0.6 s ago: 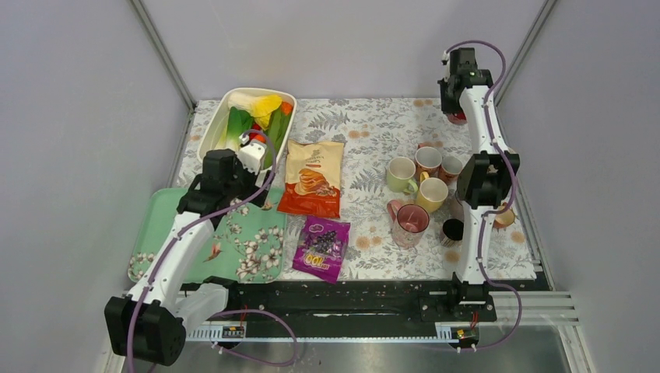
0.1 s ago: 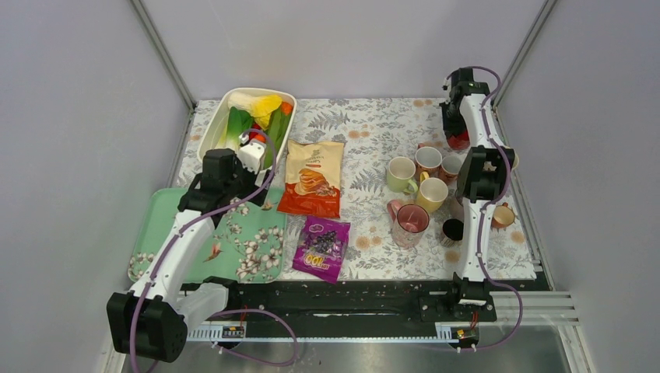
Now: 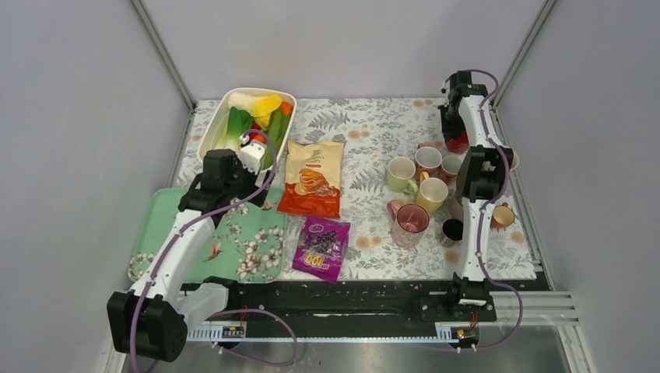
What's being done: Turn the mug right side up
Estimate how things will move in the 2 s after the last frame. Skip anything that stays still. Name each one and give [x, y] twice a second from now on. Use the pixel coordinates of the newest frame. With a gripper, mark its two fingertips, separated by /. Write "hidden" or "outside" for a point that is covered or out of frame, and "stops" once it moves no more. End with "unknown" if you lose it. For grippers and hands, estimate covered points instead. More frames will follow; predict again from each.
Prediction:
robot's left gripper: [241, 176]/[267, 189] [243, 176]/[269, 191] [236, 167]/[265, 177] [226, 180]/[255, 181] [230, 188]/[259, 189]
robot's right gripper: [447, 140]/[449, 140] [443, 142]/[452, 141] [445, 113]/[475, 111] [436, 167]/[467, 167] [433, 194]/[461, 199]

